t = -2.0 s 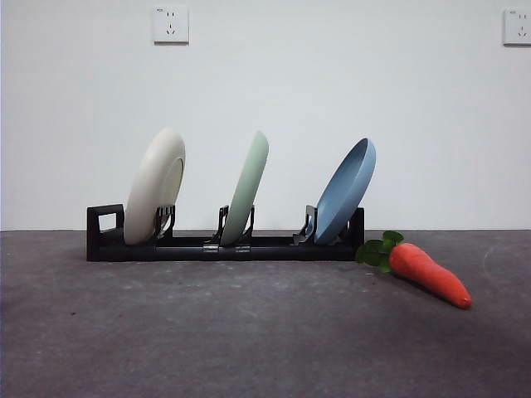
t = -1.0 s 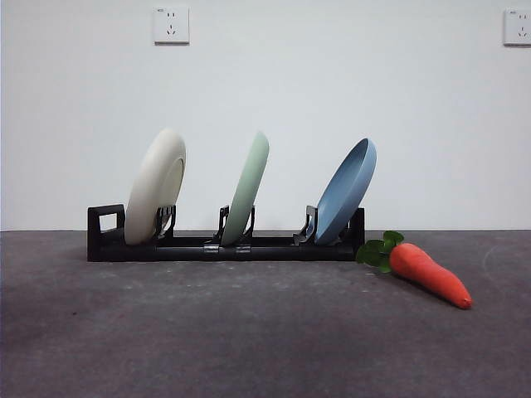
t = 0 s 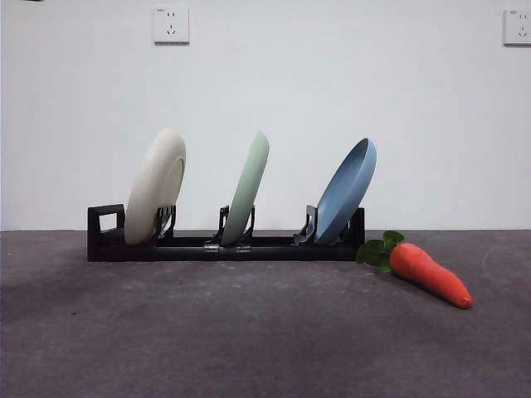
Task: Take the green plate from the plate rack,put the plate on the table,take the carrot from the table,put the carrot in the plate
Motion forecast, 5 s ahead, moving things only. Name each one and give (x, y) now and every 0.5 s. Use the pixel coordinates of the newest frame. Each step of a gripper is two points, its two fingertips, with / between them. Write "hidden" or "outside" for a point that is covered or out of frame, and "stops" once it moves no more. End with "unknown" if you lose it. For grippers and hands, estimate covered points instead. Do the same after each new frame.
green plate: (246, 189) (246, 189) (246, 189) (246, 189) (248, 187) (255, 130) (253, 103) (250, 176) (260, 260) (264, 287) (264, 287)
left gripper: outside (179, 62)/(233, 29) (235, 132)/(284, 120) (245, 153)/(276, 150) (258, 160)/(272, 160) (269, 96)/(277, 98) (270, 79)/(279, 79) (266, 175)/(272, 179) (267, 269)/(271, 283) (268, 154)/(293, 163) outside
right gripper: outside outside outside outside outside outside outside outside outside (458, 77)/(524, 129) (402, 190)/(468, 210)

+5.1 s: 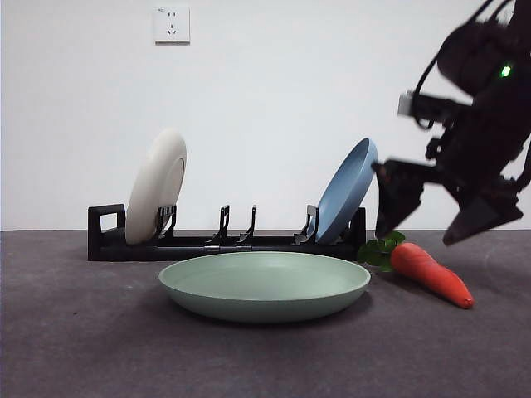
orange carrot with green leaves: (416, 269) (419, 266) (333, 170) (276, 241) (268, 268) stops
right gripper: (378, 237)/(445, 243) (398, 268)/(431, 265) (315, 169)/(347, 171) (256, 248)/(295, 245) (263, 194)/(321, 206) (287, 75)/(362, 109) outside outside outside outside outside

